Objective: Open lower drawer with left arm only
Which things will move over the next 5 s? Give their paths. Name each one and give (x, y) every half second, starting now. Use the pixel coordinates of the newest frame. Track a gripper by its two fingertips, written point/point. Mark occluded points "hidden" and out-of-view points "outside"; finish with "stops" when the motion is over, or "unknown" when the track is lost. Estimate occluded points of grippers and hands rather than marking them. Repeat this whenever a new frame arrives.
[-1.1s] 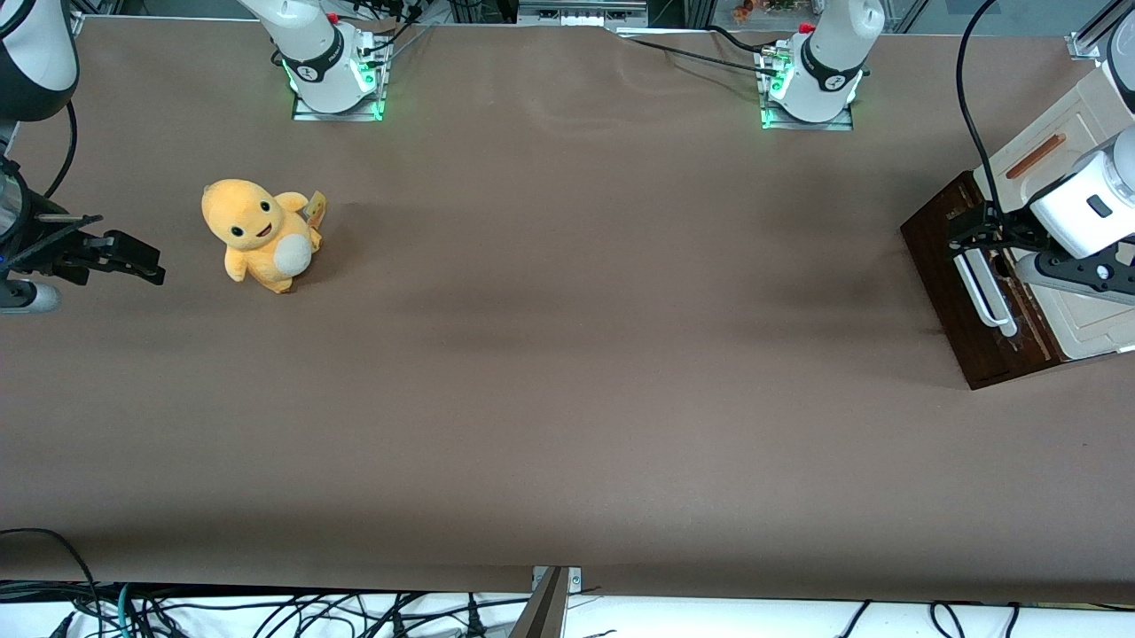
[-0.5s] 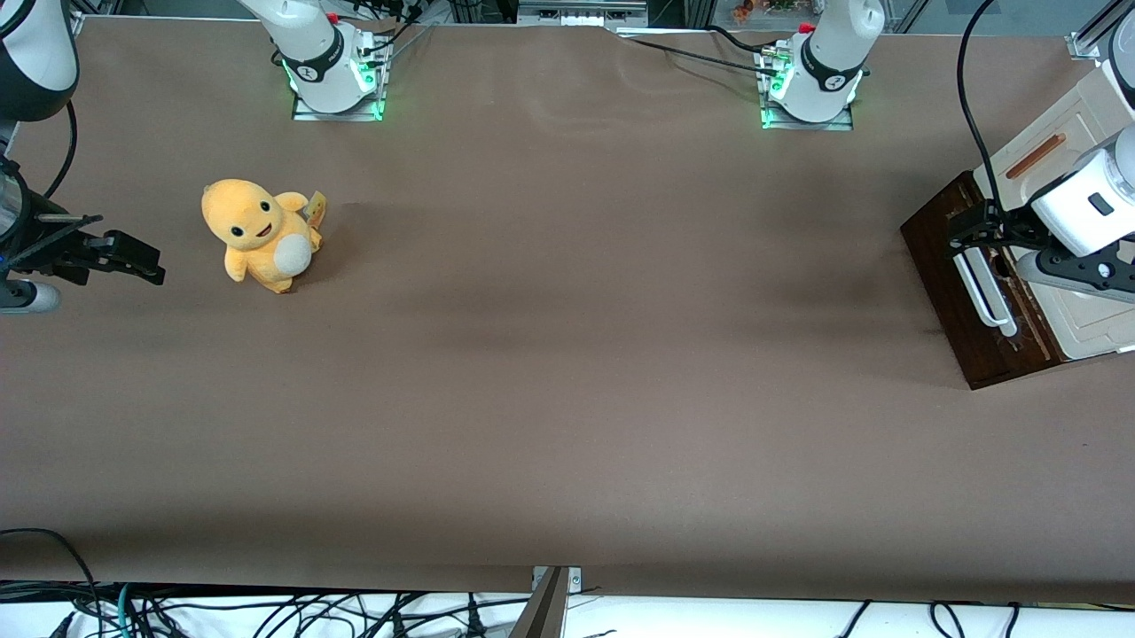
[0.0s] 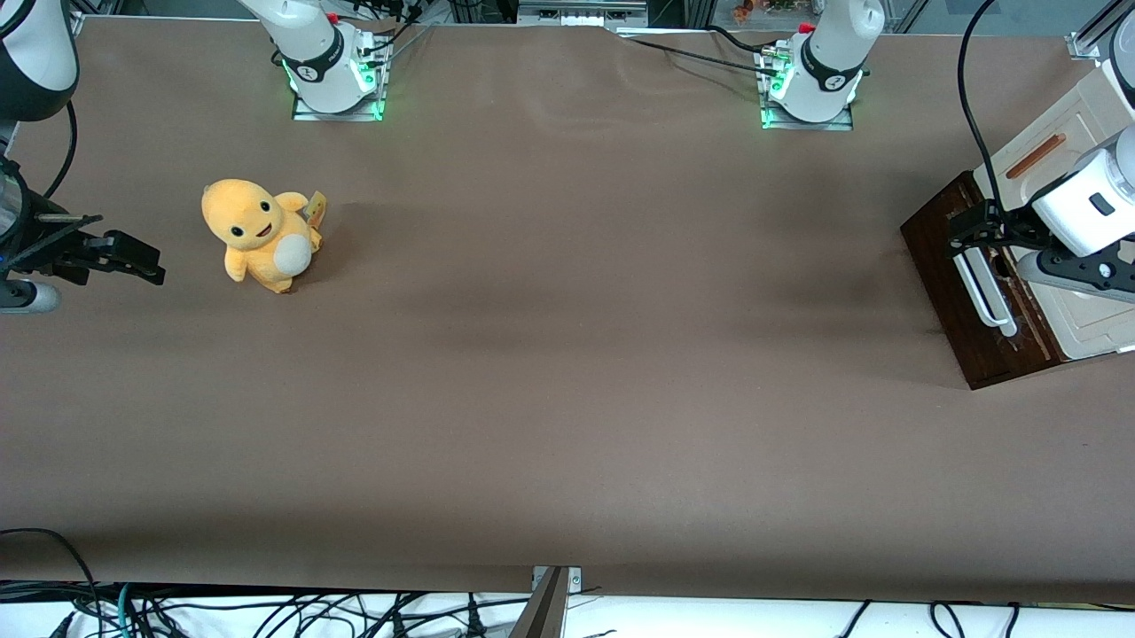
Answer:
right gripper: (949, 248)/(949, 223) (949, 248)/(949, 223) (949, 248)/(949, 223) (947, 248)/(947, 223) (925, 261)/(926, 238) (912, 285)/(912, 264) (923, 307)/(919, 286) (951, 307)/(945, 288) (972, 300)/(967, 285) (980, 296)/(977, 286) (980, 294)/(978, 287)

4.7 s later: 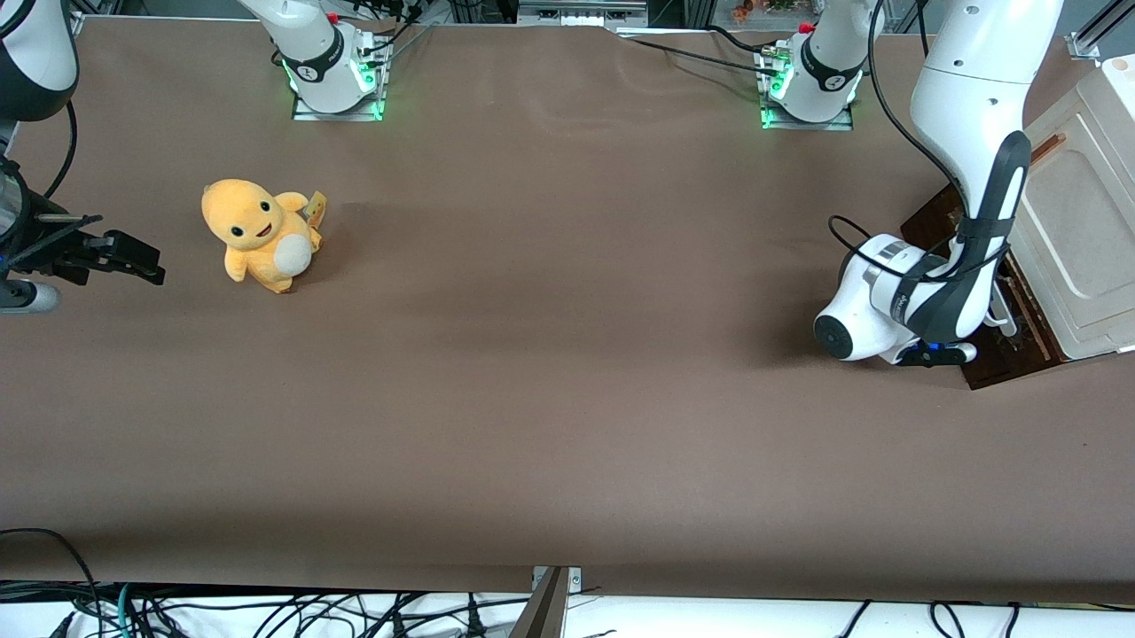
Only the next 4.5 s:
dark wooden lower drawer with white handle: (1014, 278) (1014, 278) (998, 281) (977, 285) stops
right gripper: (981, 294)/(979, 287) (979, 294)/(977, 287) (959, 296)/(957, 289) (938, 297)/(937, 290) (919, 306)/(917, 294) (901, 317)/(898, 299) (898, 312)/(895, 290) (916, 288)/(916, 263) (934, 263)/(936, 236) (945, 248)/(949, 220)

